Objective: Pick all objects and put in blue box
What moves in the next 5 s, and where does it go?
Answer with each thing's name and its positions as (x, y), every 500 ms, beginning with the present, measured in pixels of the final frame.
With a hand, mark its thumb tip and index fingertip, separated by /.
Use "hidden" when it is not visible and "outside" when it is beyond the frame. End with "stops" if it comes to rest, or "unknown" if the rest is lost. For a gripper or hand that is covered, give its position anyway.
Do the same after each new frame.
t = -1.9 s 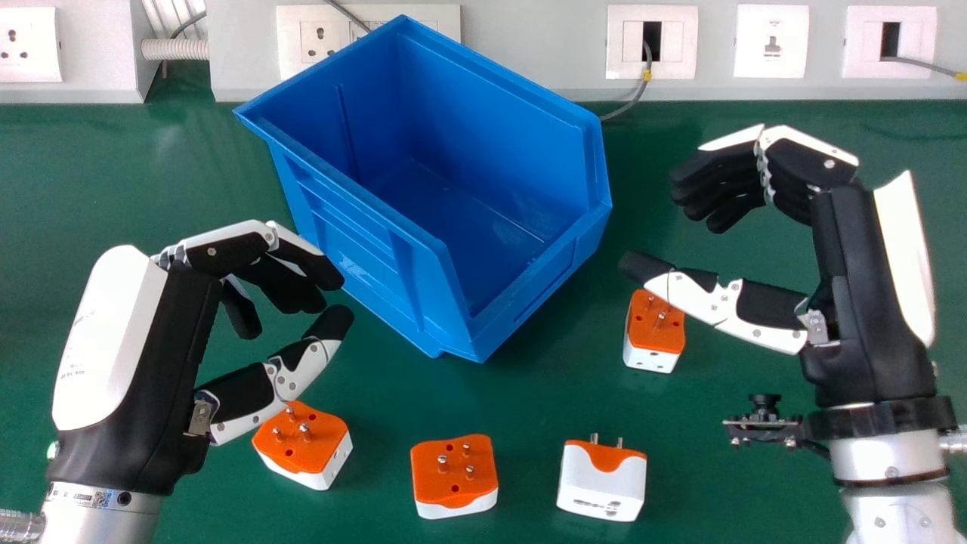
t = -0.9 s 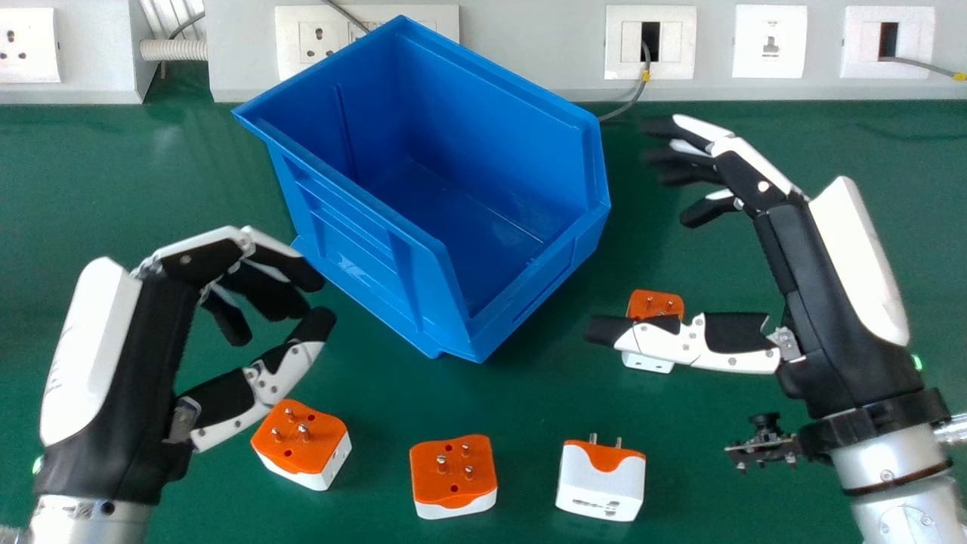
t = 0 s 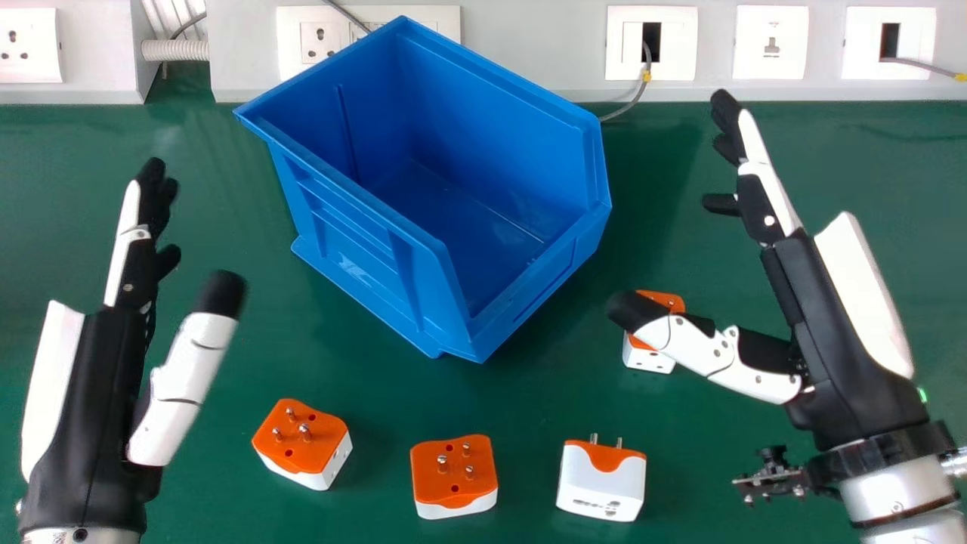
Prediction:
left robot hand: (228, 277)/(156, 162) (205, 275)/(147, 165) (205, 274)/(145, 163) (206, 272)/(144, 161) (206, 268)/(144, 159) (207, 264)/(145, 157) (208, 263)/(145, 156) (210, 262)/(145, 153) stops
right robot hand: (612, 304)/(718, 95) (627, 319)/(713, 119) (629, 323)/(707, 137) (629, 327)/(697, 156) (628, 334)/(684, 175) (626, 340)/(670, 193) (629, 362)/(652, 219) (631, 377)/(640, 241) (635, 380)/(635, 246) (641, 378)/(636, 249) (650, 375)/(643, 252)

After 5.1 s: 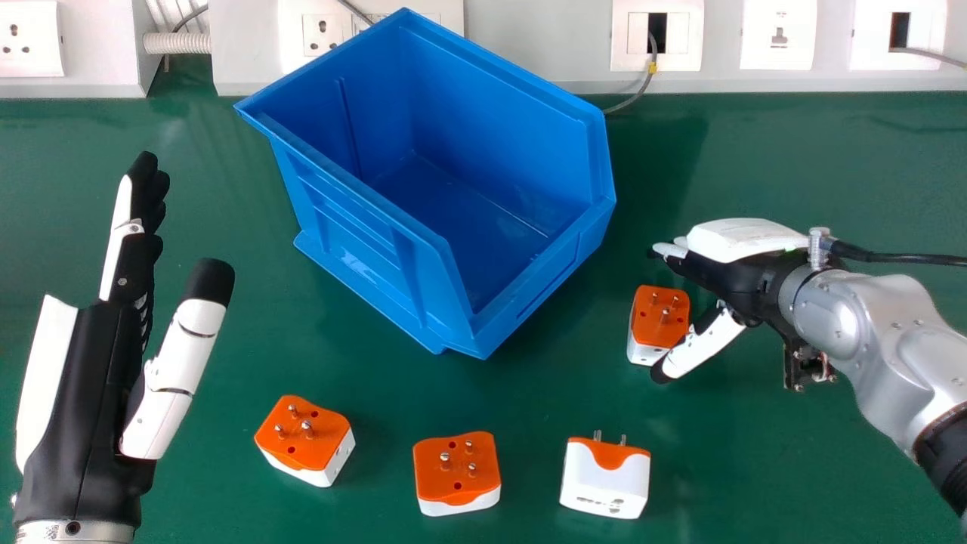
left robot hand: (215, 264)/(147, 154) (217, 262)/(148, 151) (216, 261)/(147, 150) (217, 262)/(146, 150) (223, 259)/(149, 147) (225, 255)/(148, 144) (226, 251)/(149, 141) stops
right robot hand: (654, 375)/(648, 254) (661, 380)/(654, 270) (660, 377)/(653, 270) (659, 374)/(651, 270) (660, 370)/(651, 270) (672, 364)/(662, 273) (677, 360)/(659, 275) stops

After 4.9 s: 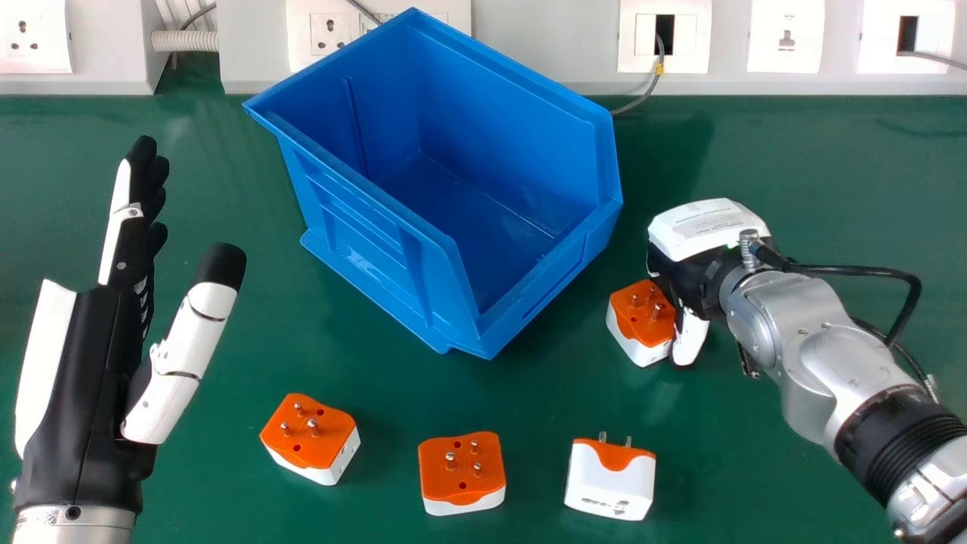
right robot hand: (678, 360)/(653, 275) (684, 363)/(657, 274) (692, 358)/(663, 270) (688, 355)/(657, 257) (684, 353)/(651, 244) (666, 363)/(625, 251) (653, 375)/(602, 261) (664, 384)/(606, 274) (686, 393)/(628, 280) (685, 391)/(628, 281) (683, 384)/(632, 283)

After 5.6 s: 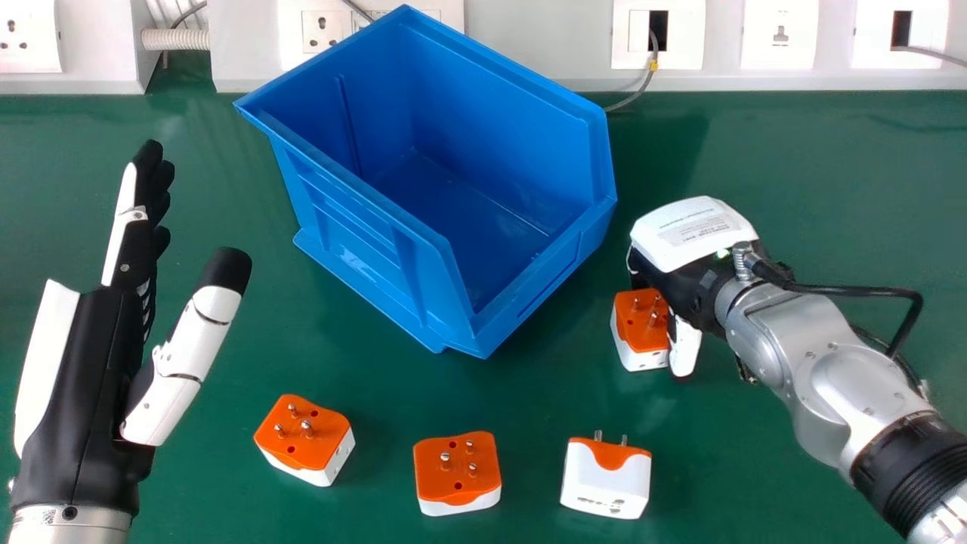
orange and white plug adapter: (644, 329) (643, 321) (648, 321) (647, 318) (650, 314) (652, 309) (653, 298) (636, 263) (586, 224) (535, 186) (483, 175)
right robot hand: (680, 375)/(638, 284) (680, 366)/(636, 275) (685, 368)/(642, 277) (684, 364)/(642, 274) (686, 359)/(645, 268) (688, 355)/(649, 262) (687, 349)/(650, 249) (668, 317)/(635, 210) (618, 280)/(583, 170) (568, 242)/(530, 130) (518, 228)/(479, 120)

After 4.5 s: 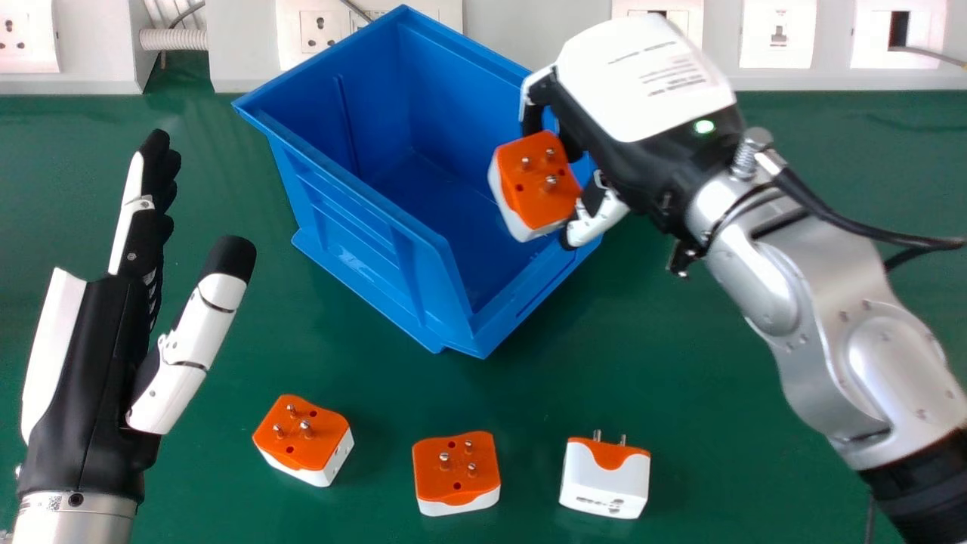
orange and white plug adapter: (535, 186) (483, 175) (473, 180) (473, 193) (474, 208) (474, 222) (474, 225) (471, 229) (461, 239) (452, 249) (450, 254)
right robot hand: (568, 242)/(530, 130) (518, 228)/(479, 120) (509, 229)/(470, 128) (510, 239)/(468, 142) (512, 251)/(466, 158) (513, 264)/(464, 174) (512, 267)/(465, 177) (503, 265)/(463, 174) (484, 260)/(456, 166) (465, 255)/(450, 159) (461, 253)/(446, 150)

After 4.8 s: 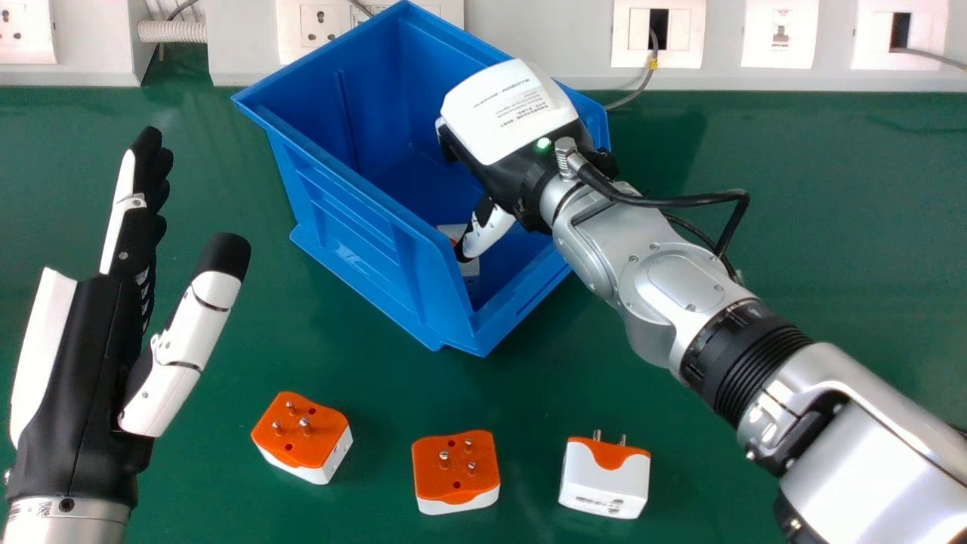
left robot hand: (231, 239)/(151, 130) (233, 239)/(151, 131) (234, 242)/(153, 134) (235, 244)/(154, 136) (235, 246)/(155, 137) (238, 252)/(158, 142) (237, 263)/(156, 153) (231, 262)/(151, 152) (228, 259)/(148, 149) stops
right robot hand: (461, 254)/(449, 156) (461, 252)/(443, 142) (474, 242)/(437, 115) (506, 263)/(480, 101) (537, 285)/(523, 87) (572, 327)/(576, 112) (593, 427)/(624, 240) (586, 504)/(613, 308) (572, 527)/(592, 336) (571, 535)/(589, 370) (575, 527)/(586, 368)

